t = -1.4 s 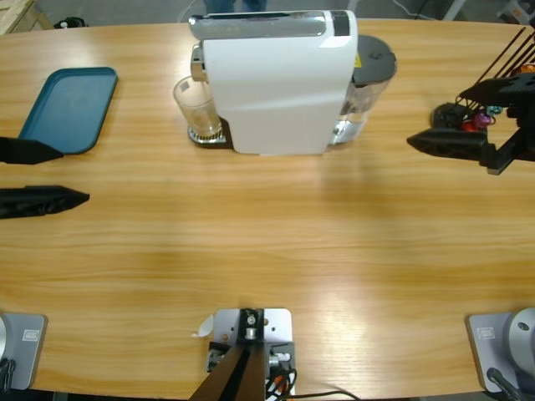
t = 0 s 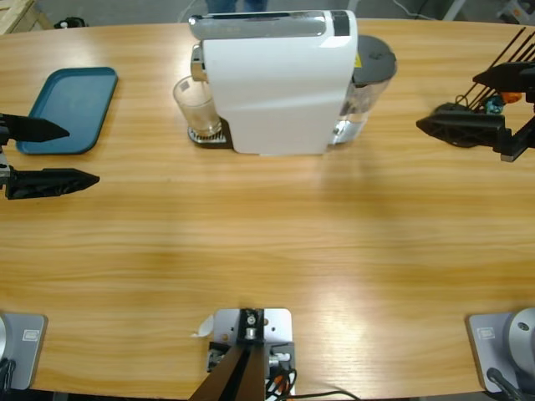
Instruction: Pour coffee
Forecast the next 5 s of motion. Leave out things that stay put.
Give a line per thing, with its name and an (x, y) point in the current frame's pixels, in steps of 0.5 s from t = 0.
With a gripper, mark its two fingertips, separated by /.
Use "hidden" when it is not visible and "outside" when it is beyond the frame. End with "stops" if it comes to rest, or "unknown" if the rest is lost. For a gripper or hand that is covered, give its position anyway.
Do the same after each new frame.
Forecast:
robot's left gripper: (41, 123)/(66, 170) (41, 122)/(66, 170) (45, 119)/(70, 166) (45, 114)/(71, 161) (45, 114)/(71, 161) (48, 115)/(74, 162) (48, 116)/(74, 162) (66, 113)/(92, 159) (96, 94)/(123, 141) (124, 79)/(150, 125) (150, 79)/(172, 118)
robot's right gripper: (433, 123)/(488, 80) (432, 121)/(487, 78) (430, 122)/(485, 79) (426, 129)/(478, 85) (422, 132)/(473, 88) (422, 132)/(473, 88) (422, 134)/(473, 91) (421, 140)/(471, 97) (414, 144)/(464, 102) (406, 149)/(455, 107) (391, 150)/(439, 110)

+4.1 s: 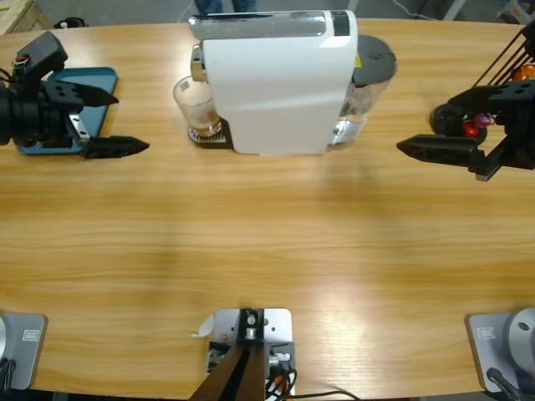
clear glass cup: (198, 107) (198, 107) (198, 107) (198, 107) (198, 107) (198, 107) (198, 107) (189, 106) (179, 105) (170, 104) (89, 70)
robot's left gripper: (99, 89)/(127, 135) (127, 75)/(153, 119) (153, 79)/(174, 117) (163, 68)/(184, 105) (178, 69)/(196, 106) (181, 72)/(196, 101) (185, 72)/(196, 95) (186, 76)/(194, 92) (182, 81)/(186, 88) (153, 78)/(157, 84) (60, 46)/(67, 48)
robot's right gripper: (414, 145)/(463, 102) (404, 150)/(453, 109) (388, 152)/(435, 113) (386, 154)/(432, 115) (382, 155)/(428, 117) (380, 153)/(426, 115) (379, 152)/(426, 114) (377, 150)/(423, 113) (377, 149)/(423, 113) (376, 151)/(423, 115) (369, 150)/(415, 115)

